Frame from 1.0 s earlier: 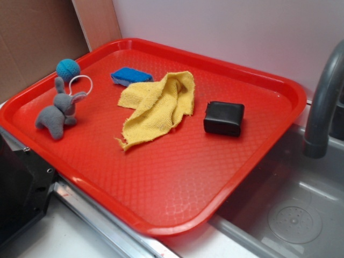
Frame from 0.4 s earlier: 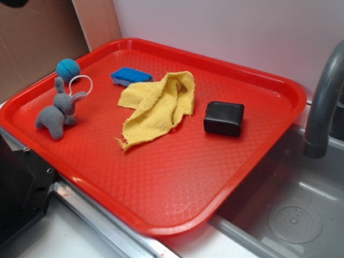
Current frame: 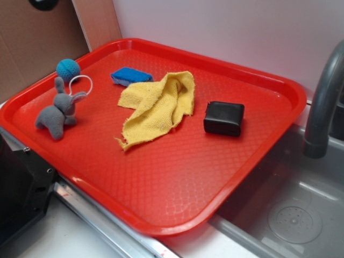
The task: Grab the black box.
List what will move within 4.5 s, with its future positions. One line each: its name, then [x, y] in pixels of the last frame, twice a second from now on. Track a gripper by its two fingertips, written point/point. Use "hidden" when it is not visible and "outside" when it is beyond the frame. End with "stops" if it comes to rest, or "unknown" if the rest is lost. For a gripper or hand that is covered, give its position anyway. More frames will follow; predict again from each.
black box: [224, 118] [224, 118] [224, 118] [224, 118] [224, 118] [222, 119] [219, 120] [205, 106] [145, 34] [76, 13]
robot's right gripper: outside/[52, 4] [122, 13]/[125, 27] [176, 27]/[179, 50] [201, 63]/[199, 86] [223, 90]/[218, 115] [229, 102]/[224, 128] [231, 110]/[228, 138] [215, 110]/[220, 135] [155, 52]/[175, 63] [72, 18]/[101, 26]

